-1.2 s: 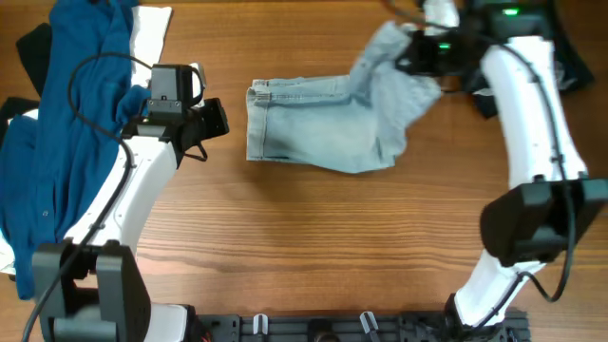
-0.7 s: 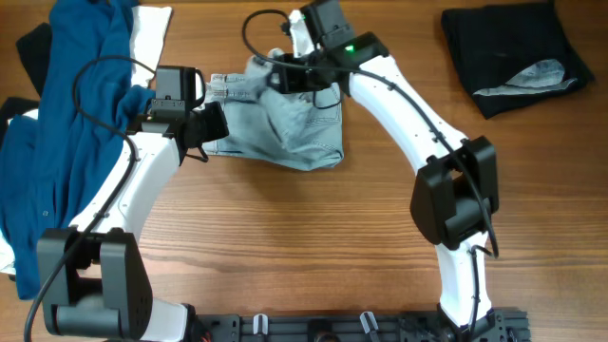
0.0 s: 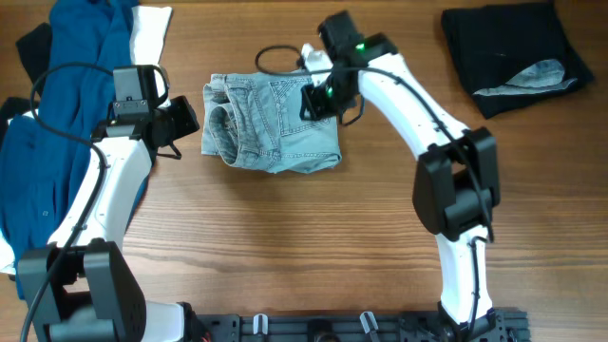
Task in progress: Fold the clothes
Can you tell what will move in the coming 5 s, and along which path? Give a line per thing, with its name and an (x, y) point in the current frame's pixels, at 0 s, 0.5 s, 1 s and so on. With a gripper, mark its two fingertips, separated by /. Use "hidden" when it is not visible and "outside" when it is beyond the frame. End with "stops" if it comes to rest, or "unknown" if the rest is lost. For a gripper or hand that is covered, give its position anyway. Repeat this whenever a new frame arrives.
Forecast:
light blue denim shorts: (273, 122) (331, 102) (358, 93) (357, 92) (356, 91) (356, 91) (414, 80) (519, 23) (550, 48) (505, 52) (500, 51)
robot's left gripper: (177, 120)/(193, 113) (179, 126)/(196, 120) (176, 123)/(199, 114) (161, 128)/(189, 118) (161, 130)/(189, 120) (161, 130)/(188, 120) (161, 128)/(187, 118) (161, 128)/(187, 117) (159, 125)/(185, 115) (151, 128)/(190, 113) (148, 125)/(191, 108)
robot's right gripper: (303, 122)/(308, 121) (362, 94)/(368, 93) (311, 112)/(340, 92) (297, 135)/(326, 110) (304, 133)/(326, 112) (304, 133)/(326, 113) (384, 57)/(388, 55) outside outside (440, 20)/(486, 9) (519, 70)/(559, 80)

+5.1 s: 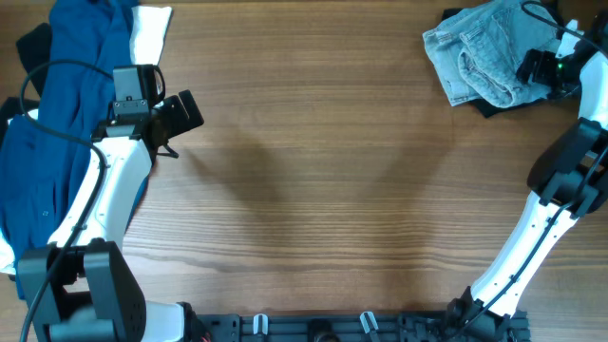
robot's left gripper: (148, 125)/(191, 108) (148, 124)/(191, 107) (148, 124)/(191, 107) (148, 124)/(191, 108) (148, 124)/(191, 108) (148, 124)/(191, 108) (149, 128)/(192, 111) (148, 141)/(201, 141) (157, 182)/(209, 185) stops
robot's right gripper: (517, 73)/(556, 84) outside (532, 7)/outside (437, 117)/(497, 96) (419, 182)/(468, 171) stops

